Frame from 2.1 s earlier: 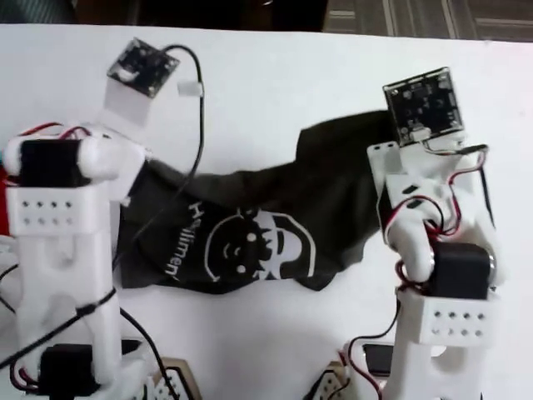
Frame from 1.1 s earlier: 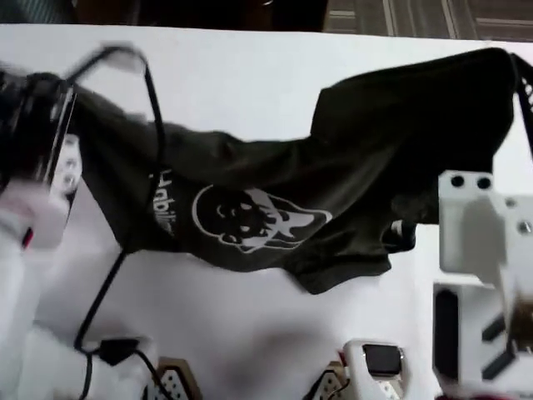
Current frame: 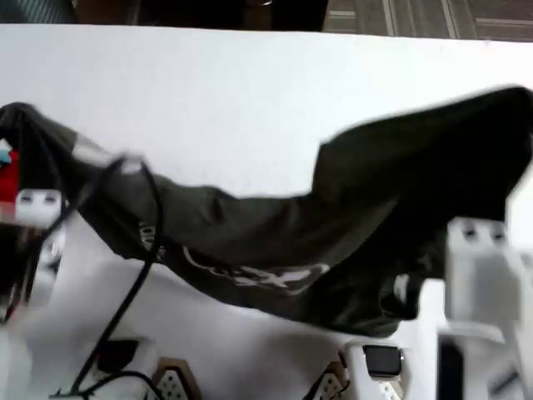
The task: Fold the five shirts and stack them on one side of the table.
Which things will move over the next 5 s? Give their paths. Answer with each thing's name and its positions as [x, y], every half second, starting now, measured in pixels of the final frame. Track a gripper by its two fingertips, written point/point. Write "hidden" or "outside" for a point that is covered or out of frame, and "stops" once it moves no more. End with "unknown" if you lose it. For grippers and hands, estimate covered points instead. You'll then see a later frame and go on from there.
dark printed T-shirt: [333, 214] [309, 205] [285, 195] [271, 205] [268, 219] [268, 226] [267, 229] stops
left gripper: [12, 114]/[22, 112] [62, 109]/[71, 108] [113, 103]/[119, 104] [138, 127]/[144, 129] [144, 183]/[149, 185] [146, 225]/[151, 227] [146, 245]/[151, 248] [147, 253]/[154, 258] [106, 235]/[123, 247] [93, 193]/[116, 203] [115, 162]/[140, 164]
right gripper: [521, 96]/[530, 94] [463, 95]/[471, 93] [405, 94]/[412, 92] [374, 127]/[380, 126] [363, 181]/[369, 179] [364, 226]/[370, 224] [371, 259]/[377, 256] [369, 282]/[375, 279] [369, 284]/[382, 276] [372, 238]/[393, 227] [342, 187]/[363, 180]

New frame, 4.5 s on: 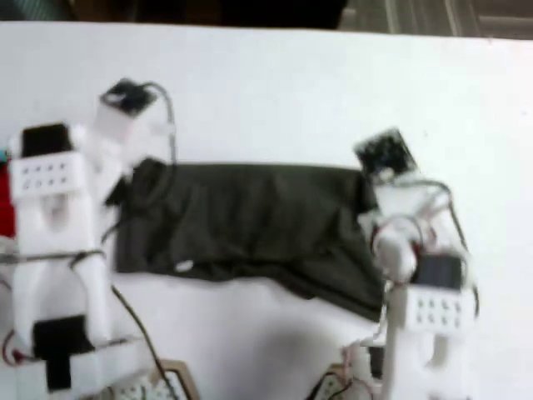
dark printed T-shirt: [263, 229] [263, 229] [263, 228] [263, 228] [263, 227] [263, 227] [263, 227] [263, 227] [263, 227] [266, 208] [268, 192]
left gripper: [93, 193]/[116, 203] [115, 162]/[140, 164] [114, 157]/[139, 157] [113, 151]/[138, 151] [153, 169]/[177, 171] [138, 173]/[152, 173] [131, 168]/[137, 168] [132, 162]/[152, 167] [146, 223]/[166, 233] [137, 196]/[155, 205] [135, 184]/[153, 192]
right gripper: [372, 238]/[393, 227] [342, 187]/[363, 180] [346, 179]/[366, 172] [350, 171]/[369, 165] [351, 169]/[369, 163] [349, 179]/[356, 177] [366, 173]/[373, 171] [357, 173]/[376, 168] [342, 230]/[362, 222] [341, 194]/[360, 186] [345, 166]/[364, 159]

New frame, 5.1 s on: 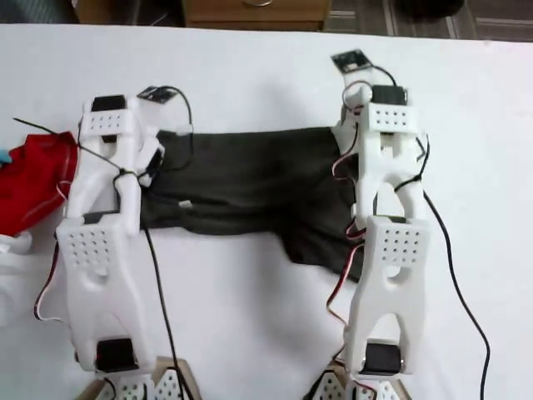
left gripper: [135, 182]/[153, 190] [127, 193]/[146, 202] [129, 207]/[147, 216] [130, 221]/[149, 229] stops
right gripper: [346, 161]/[366, 154] [338, 145]/[358, 138] [328, 189]/[347, 180] [318, 232]/[336, 222] [310, 218]/[329, 207] [314, 227]/[332, 216] [304, 245]/[322, 233] [301, 254]/[318, 240] [308, 262]/[326, 249] [307, 274]/[322, 263] [316, 272]/[321, 267]

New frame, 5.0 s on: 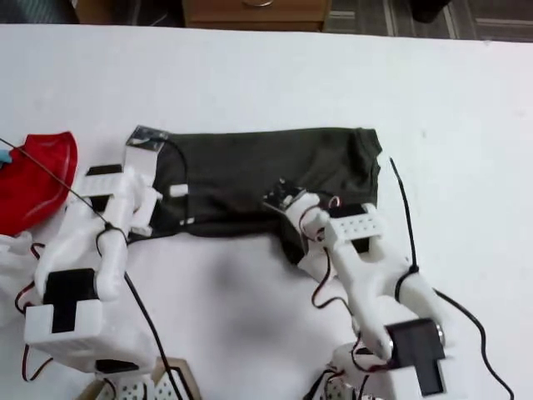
dark printed T-shirt: [268, 189] [267, 189] [258, 181] [249, 174] stops
right gripper: [316, 272]/[321, 267] [333, 252]/[338, 248] [331, 205]/[336, 201] [330, 162]/[335, 158] [325, 145]/[331, 142] [292, 160]/[300, 155] [280, 155]/[293, 147] [283, 161]/[298, 151] [284, 157]/[301, 146] [288, 144]/[307, 133] [298, 153]/[316, 141]

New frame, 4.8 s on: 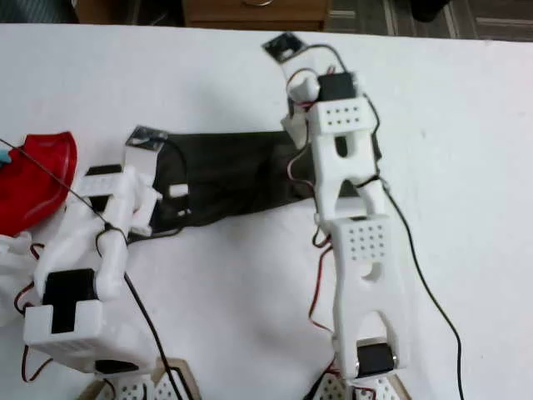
dark printed T-shirt: [247, 173] [247, 174] [249, 177] [249, 177] [249, 177] [249, 177] [249, 177] [246, 179] [224, 184] [225, 184] [249, 179]
left gripper: [131, 224]/[149, 232] [131, 224]/[149, 232] [131, 224]/[149, 232] [128, 212]/[149, 217] [104, 191]/[128, 188] [107, 187]/[131, 181] [113, 184]/[134, 179] [125, 177]/[135, 175] [105, 179]/[111, 177] [128, 178]/[134, 178] [195, 173]/[200, 175]
right gripper: [297, 141]/[315, 129] [300, 171]/[318, 159] [315, 188]/[333, 177] [321, 166]/[341, 154] [337, 163]/[360, 152] [344, 170]/[366, 157] [346, 173]/[369, 159] [347, 174]/[370, 160] [342, 184]/[365, 172] [354, 215]/[377, 207] [380, 256]/[403, 254]

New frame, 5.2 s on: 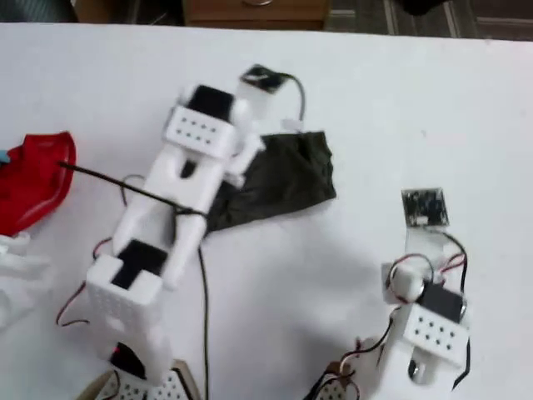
dark printed T-shirt: [258, 177] [269, 175] [273, 173] [276, 174] [279, 176] [280, 177] stops
left gripper: [222, 171]/[227, 174] [269, 153]/[274, 156] [293, 153]/[299, 156] [287, 149]/[297, 154] [256, 136]/[275, 143] [201, 149]/[225, 156] [144, 173]/[169, 178] [145, 174]/[169, 178] [145, 175]/[170, 178] [159, 173]/[182, 177] [191, 169]/[213, 175]
right gripper: [391, 273]/[414, 273] [381, 286]/[405, 287] [380, 289]/[403, 290] [378, 287]/[402, 287] [374, 281]/[399, 279] [342, 236]/[366, 230] [302, 178]/[325, 169] [310, 178]/[329, 170] [317, 178]/[332, 170] [324, 183]/[337, 175] [332, 194]/[342, 188]

